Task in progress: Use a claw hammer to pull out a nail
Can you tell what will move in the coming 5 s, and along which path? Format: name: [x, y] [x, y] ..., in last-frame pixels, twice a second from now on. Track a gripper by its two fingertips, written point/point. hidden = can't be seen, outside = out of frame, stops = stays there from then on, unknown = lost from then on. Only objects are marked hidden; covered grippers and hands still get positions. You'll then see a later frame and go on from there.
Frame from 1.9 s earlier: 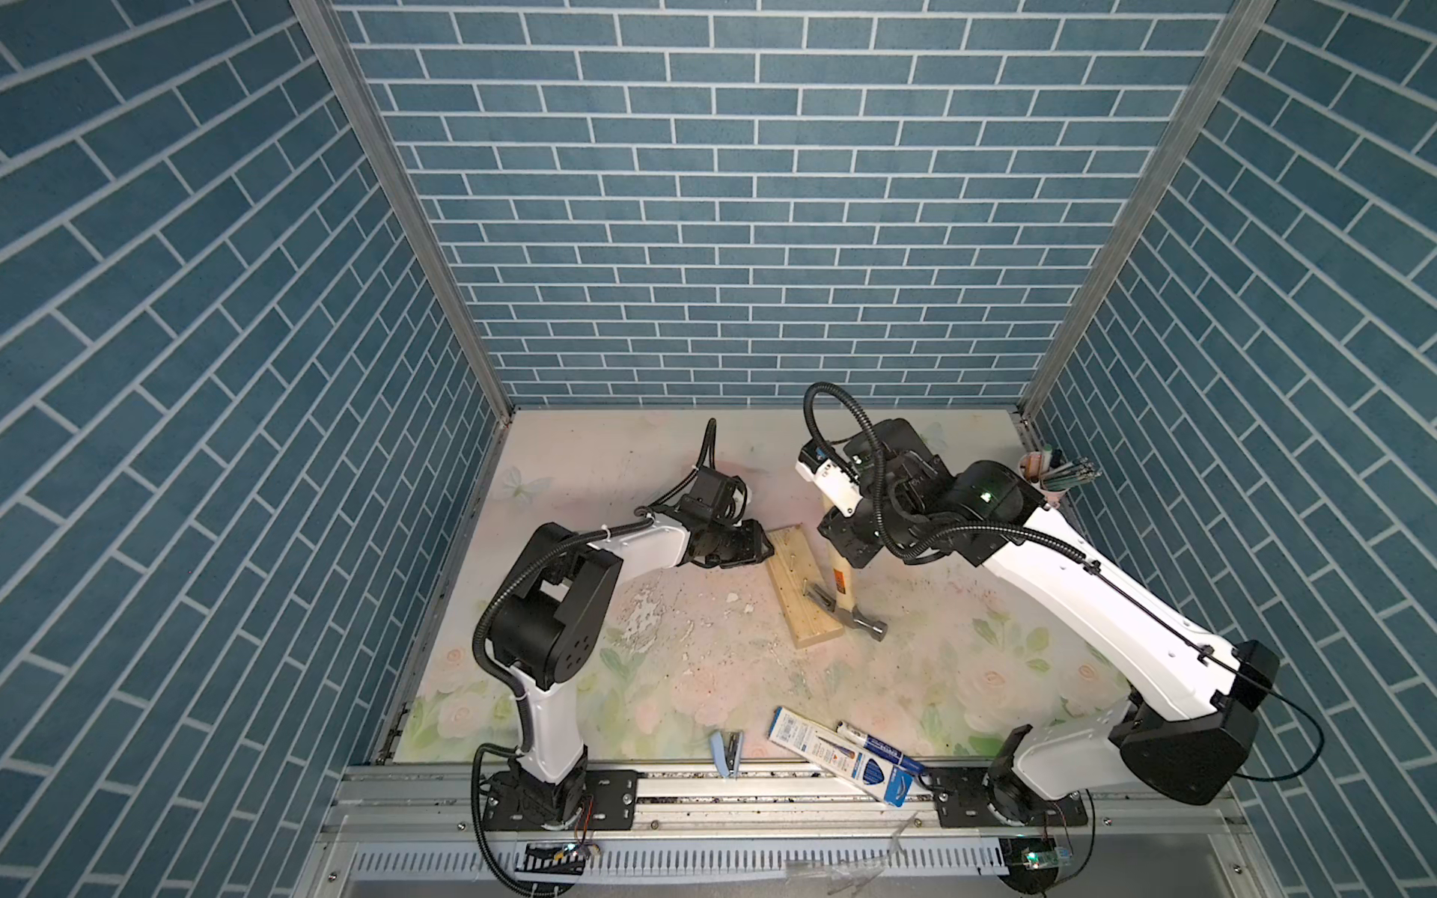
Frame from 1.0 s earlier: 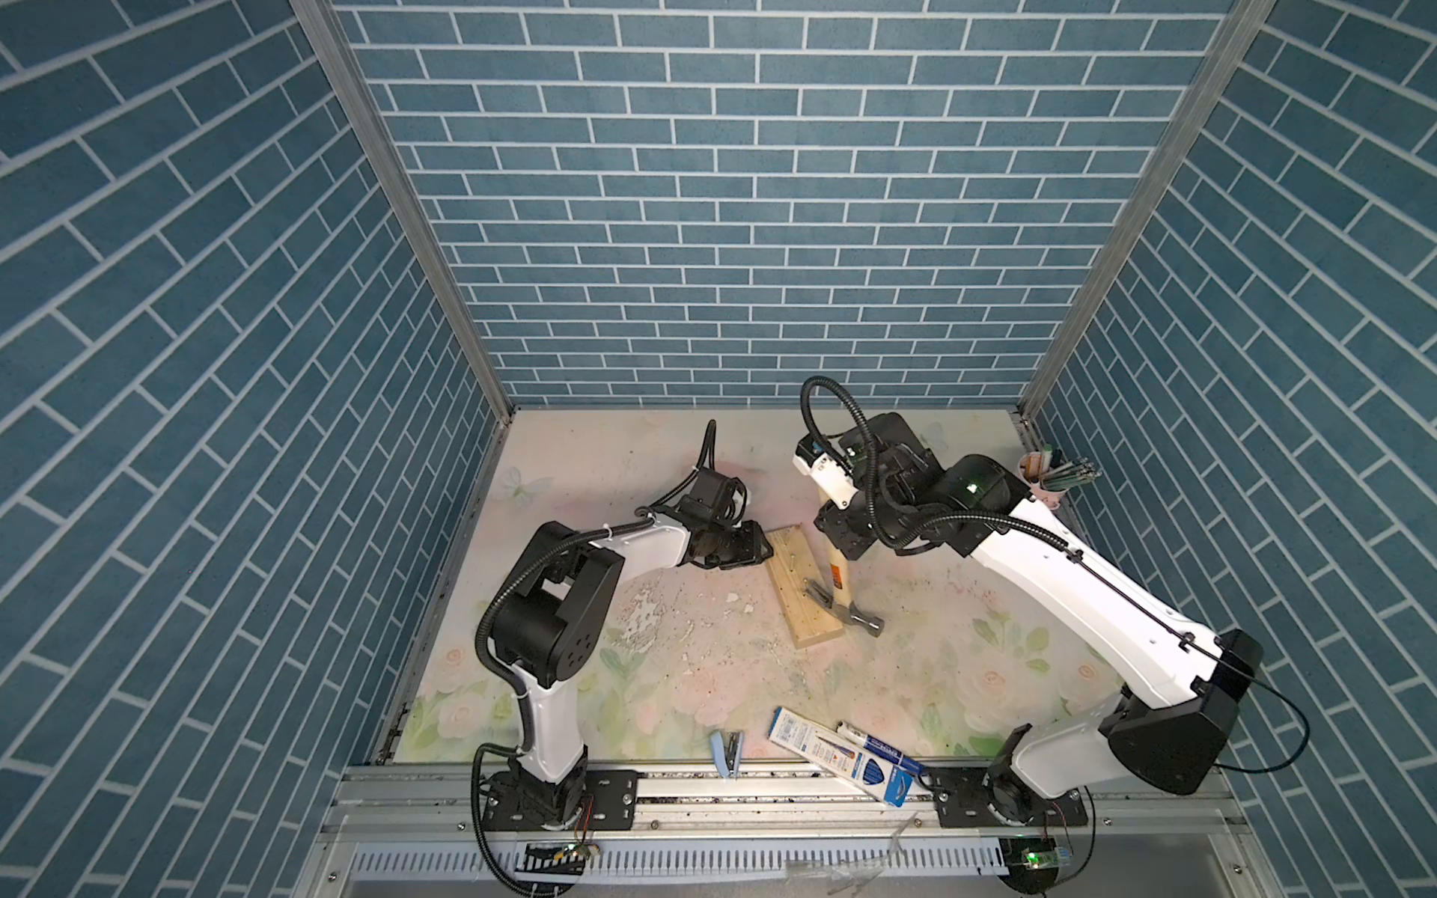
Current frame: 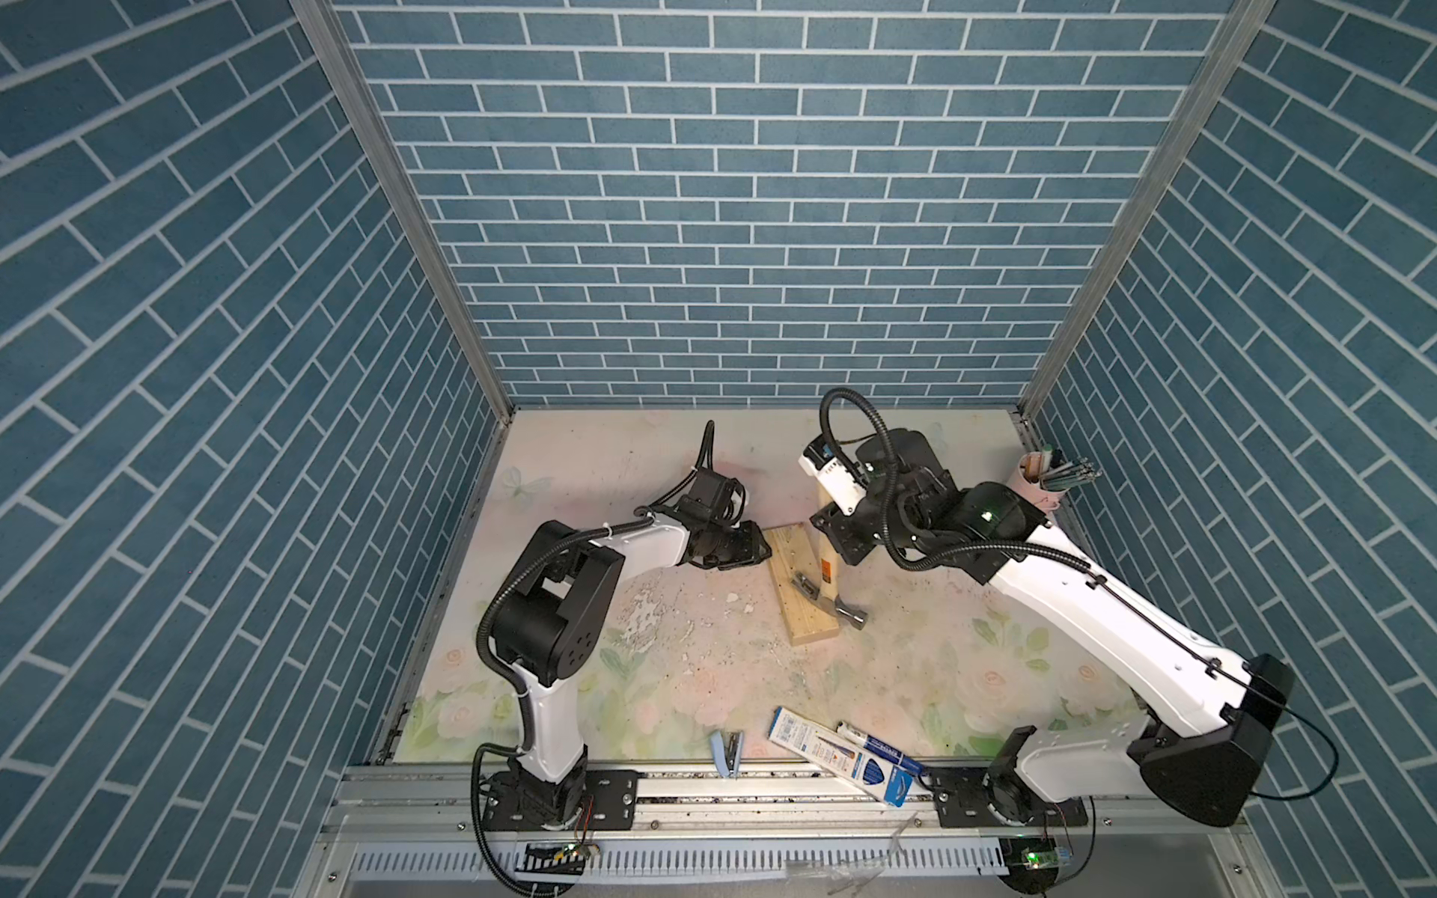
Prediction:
claw hammer with wooden handle: [826, 559] [831, 564] [835, 567] [839, 570] [843, 572] [851, 574] [857, 577] stops
right gripper: [811, 519]/[833, 510] [819, 523]/[843, 516] [826, 528]/[852, 523] [834, 531]/[860, 529] [842, 534]/[869, 535] [851, 541]/[878, 544] [859, 547]/[884, 551] [866, 553]/[893, 558] [875, 557]/[899, 562] [879, 555]/[904, 561] [872, 545]/[897, 552]

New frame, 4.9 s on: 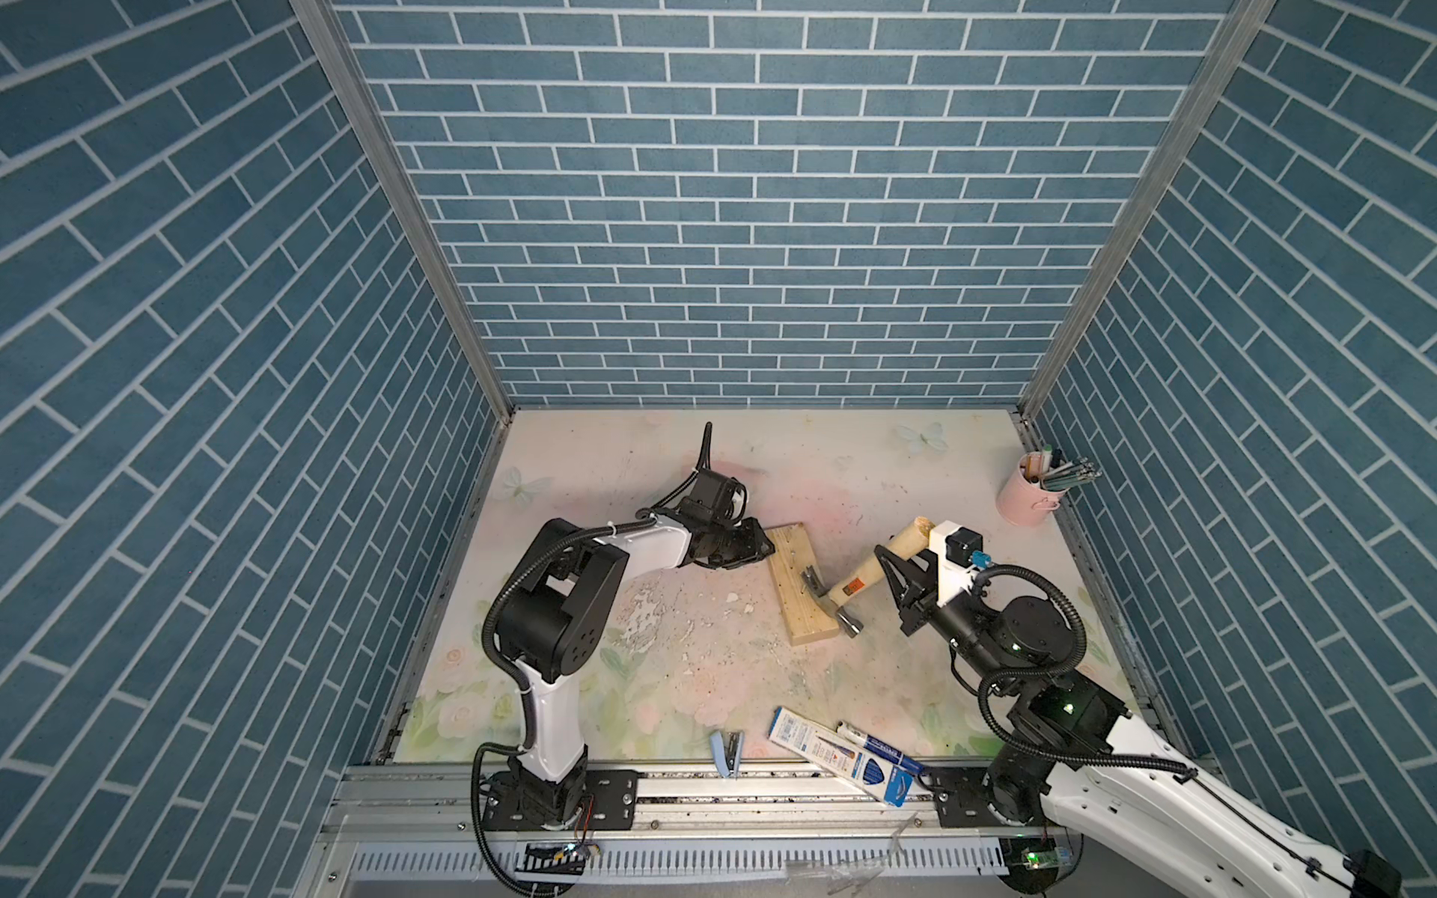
claw hammer with wooden handle: [867, 575] [861, 571] [864, 570] [866, 550] [869, 522] [872, 495] [867, 479] [851, 474] [840, 476] [828, 479] [823, 482]
thin metal nail: [811, 579] [811, 579] [811, 577] [812, 564] [818, 547] [824, 537] [813, 532] [786, 528] [775, 536] [763, 544] [759, 549]
left gripper: [777, 550]/[770, 541] [777, 550]/[770, 541] [777, 550]/[770, 541] [770, 553]/[765, 544] [758, 550]/[757, 540] [741, 544]/[745, 531] [731, 546]/[739, 531] [730, 555]/[741, 539] [733, 560]/[746, 543] stops
right gripper: [873, 546]/[898, 552] [868, 542]/[892, 549] [870, 541]/[895, 548] [871, 517]/[898, 523] [871, 479]/[902, 485] [871, 443]/[904, 445] [870, 422]/[904, 419] [869, 411]/[903, 404] [857, 414]/[889, 406] [845, 416]/[876, 408] [838, 418]/[869, 410]

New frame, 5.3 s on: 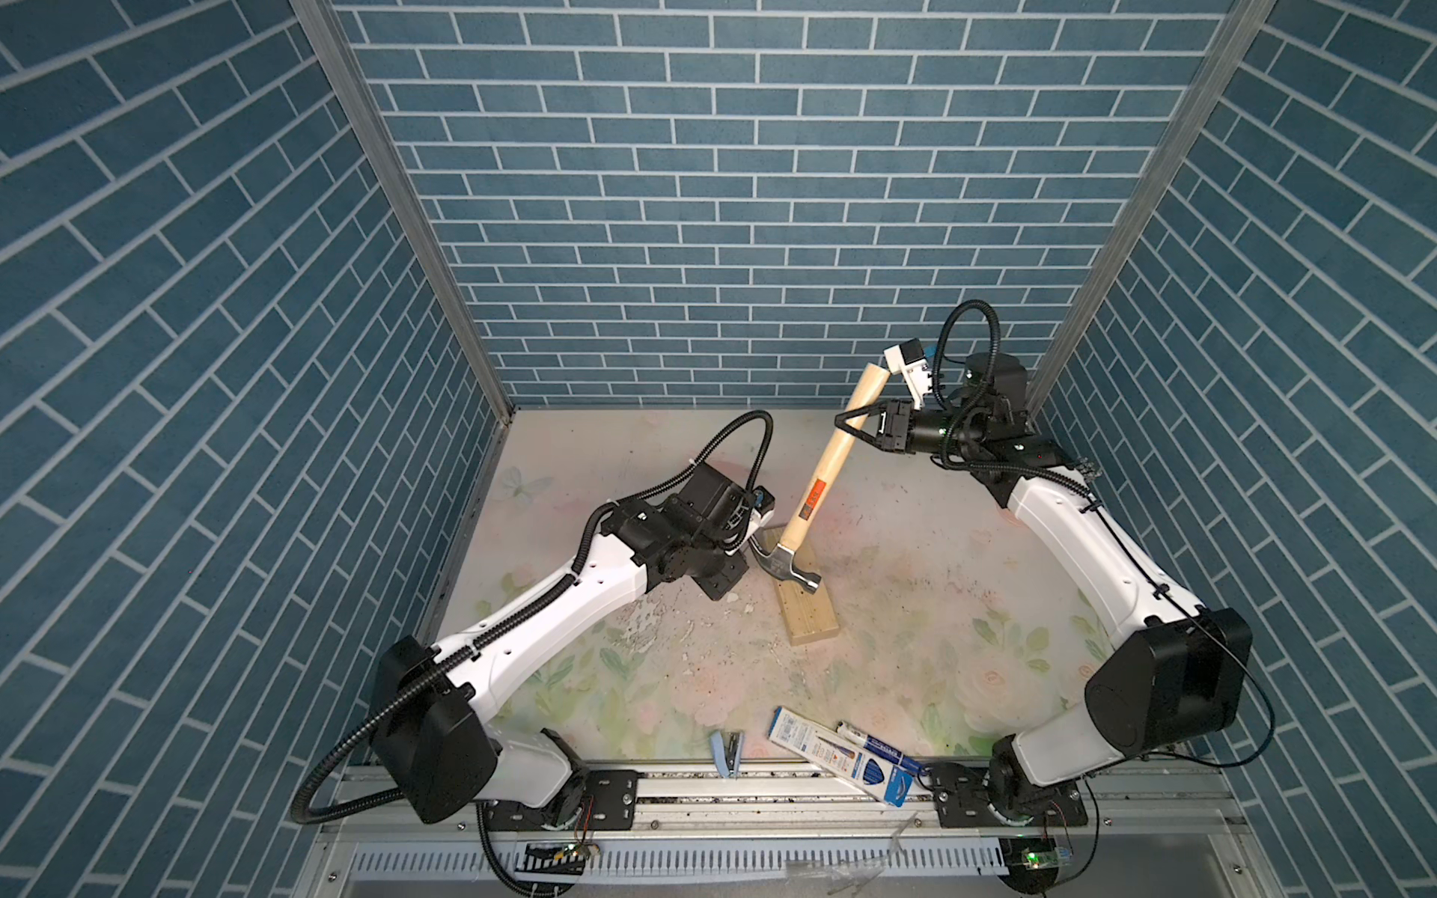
claw hammer with wooden handle: [822, 483] [822, 483] [820, 483] [816, 489] [813, 496] [820, 505] [835, 506] [844, 510] stops
thin metal nail: [759, 550] [759, 550] [759, 550] [756, 550] [751, 550] [732, 551] [716, 553] [713, 558] [709, 564] stops
left gripper: [748, 563]/[759, 548] [754, 555]/[759, 550] [754, 555]/[759, 550] [753, 555]/[758, 550] [749, 555]/[753, 550] [731, 555]/[735, 550] [716, 555]/[718, 551] [713, 560]/[718, 556] [709, 567]/[715, 565] stops
right gripper: [835, 418]/[867, 411] [835, 418]/[867, 411] [833, 418]/[864, 411] [828, 424]/[859, 417] [824, 431]/[855, 424] [830, 441]/[861, 432] [845, 444]/[877, 434] [850, 454]/[882, 443] stops

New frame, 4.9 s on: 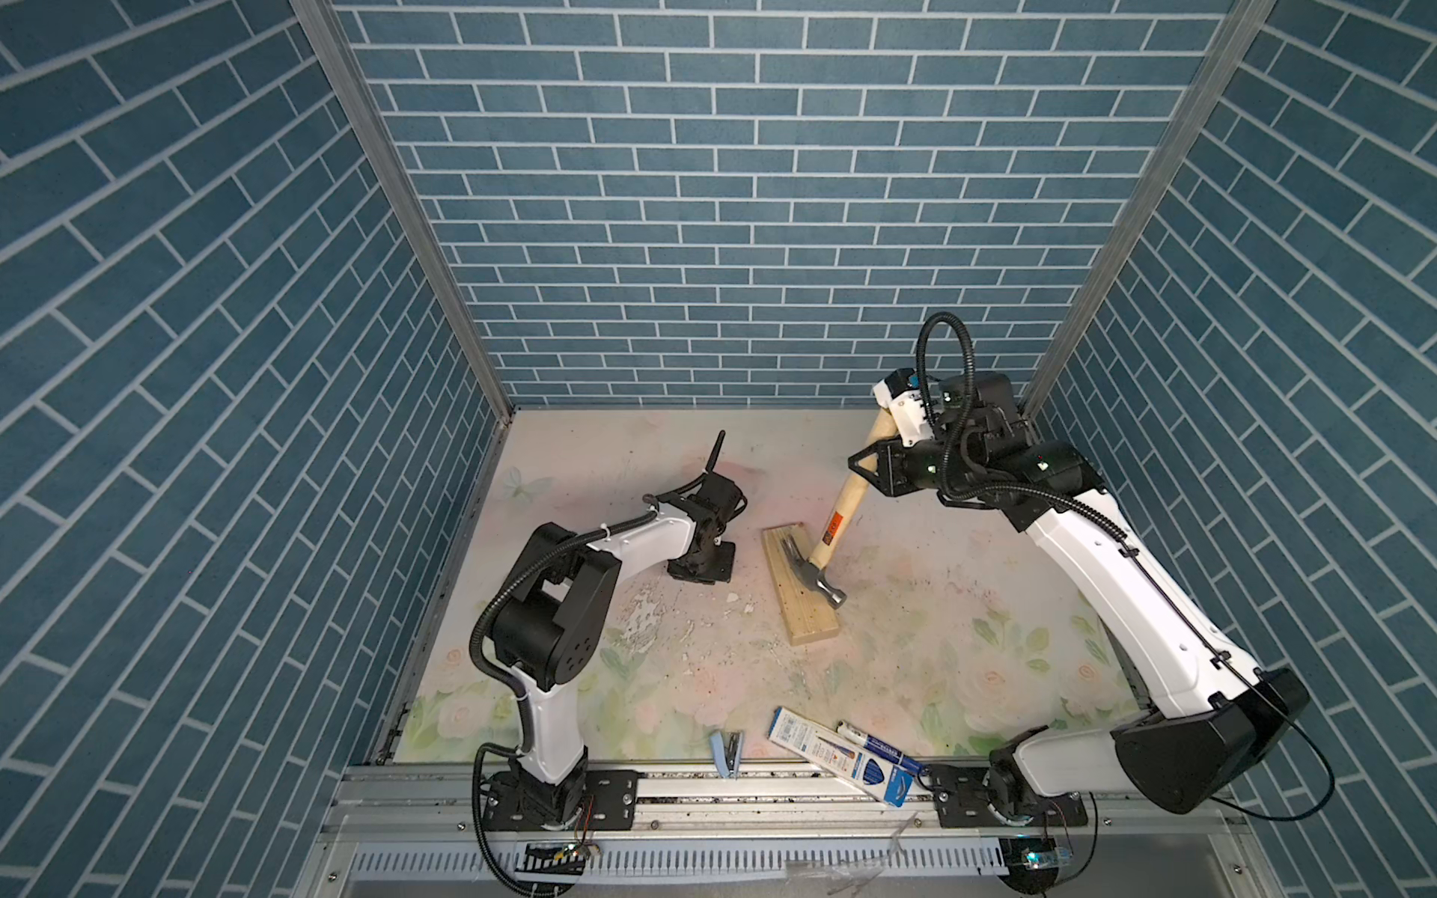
claw hammer with wooden handle: [844, 514] [844, 514] [847, 512] [858, 524] [847, 541] [835, 537] [833, 534] [827, 529] [820, 525] stops
left gripper: [698, 570]/[705, 570] [696, 570]/[707, 570] [694, 570]/[712, 570] [722, 554]/[737, 552] [757, 548]/[761, 539] [768, 548]/[768, 539] stops
right gripper: [847, 462]/[878, 449] [847, 462]/[878, 449] [849, 460]/[880, 447] [855, 472]/[884, 461] [835, 489]/[864, 478] [822, 489]/[849, 478] [817, 485]/[844, 474] [809, 480]/[836, 468] stops

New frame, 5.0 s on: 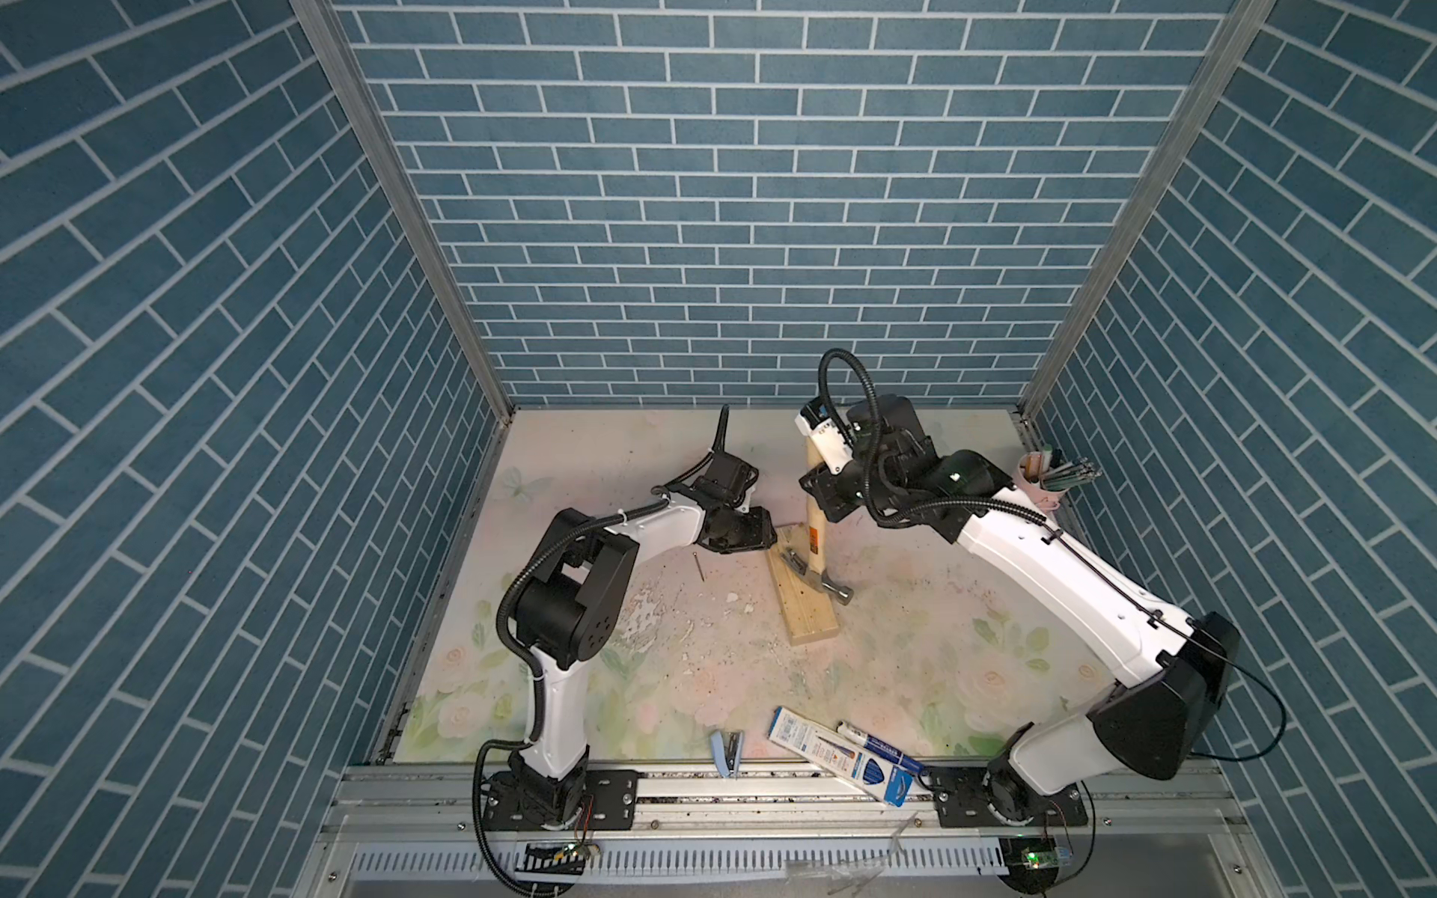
claw hammer with wooden handle: [815, 528] [822, 535] [827, 541] [834, 546] [838, 548] [841, 550] [844, 551] [847, 551] stops
right gripper: [799, 480]/[826, 471] [809, 490]/[836, 486] [821, 498]/[848, 497] [832, 506]/[859, 509] [838, 510]/[865, 515] [841, 513]/[868, 518] [845, 518]/[872, 524] [849, 522]/[876, 529] [853, 525]/[880, 534] stops

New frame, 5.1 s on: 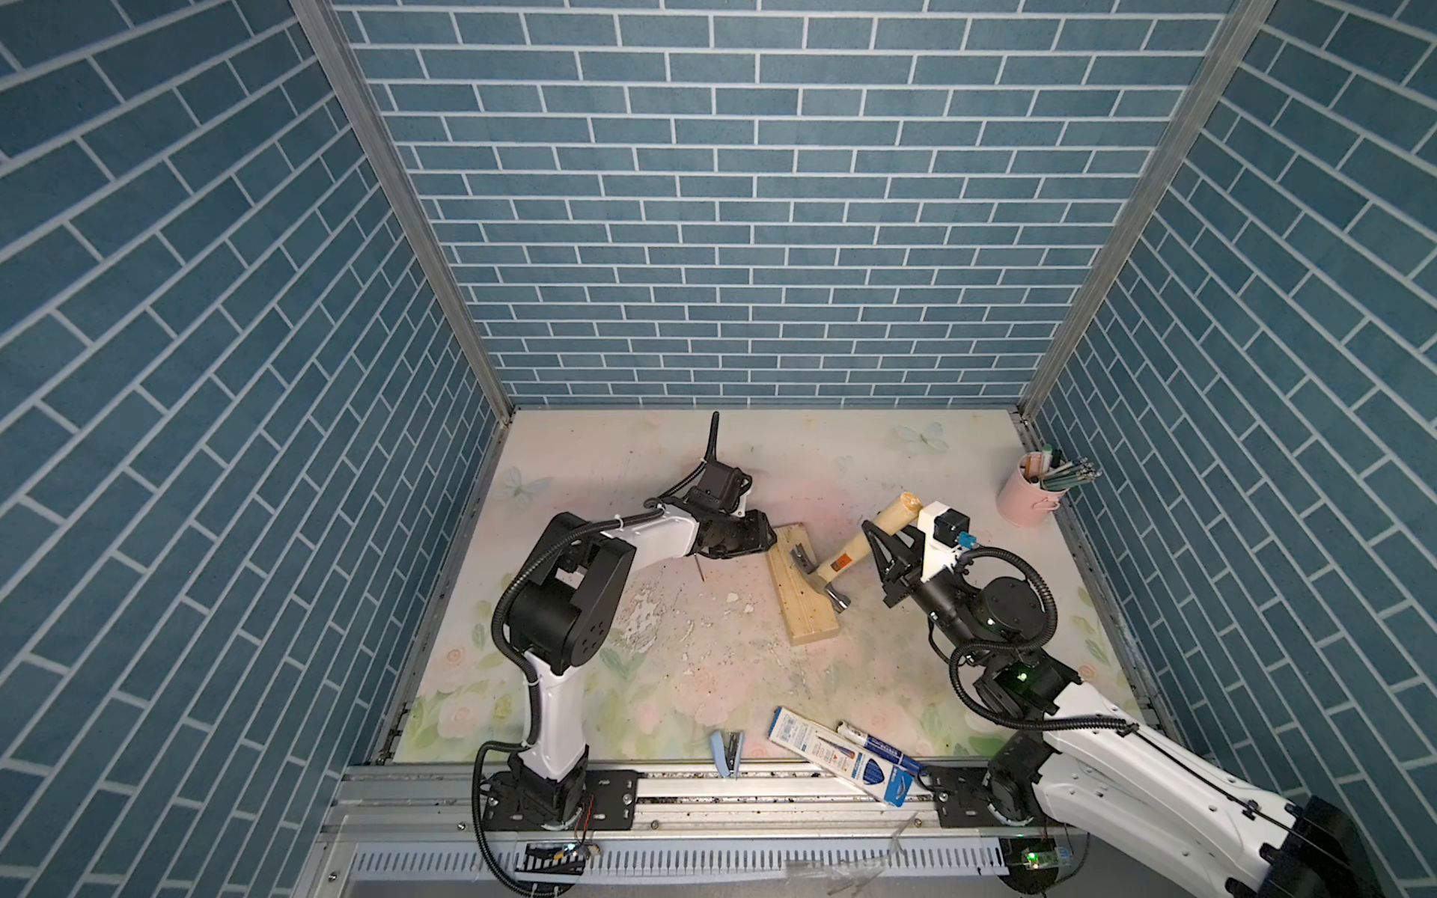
claw hammer with wooden handle: [858, 550] [857, 548] [853, 541] [853, 528] [853, 513] [855, 500] [858, 487] [843, 485] [829, 485] [824, 478] [822, 476]
thin metal nail: [802, 559] [802, 559] [802, 556] [807, 548] [814, 539] [810, 536] [804, 534] [787, 537] [770, 541] [759, 539] [757, 541]
left gripper: [777, 543]/[772, 534] [777, 543]/[772, 534] [777, 543]/[772, 534] [771, 547]/[767, 538] [755, 557]/[755, 546] [740, 555]/[744, 541] [725, 550]/[734, 532] [729, 558]/[741, 541] [737, 561]/[751, 543] stops
right gripper: [862, 521]/[887, 532] [862, 517]/[887, 528] [858, 507]/[885, 516] [857, 491]/[885, 499] [856, 467]/[885, 472] [858, 447]/[889, 448] [862, 427]/[894, 424] [851, 422]/[883, 417] [843, 421]/[874, 414] [837, 415]/[869, 408] [836, 413]/[867, 405]

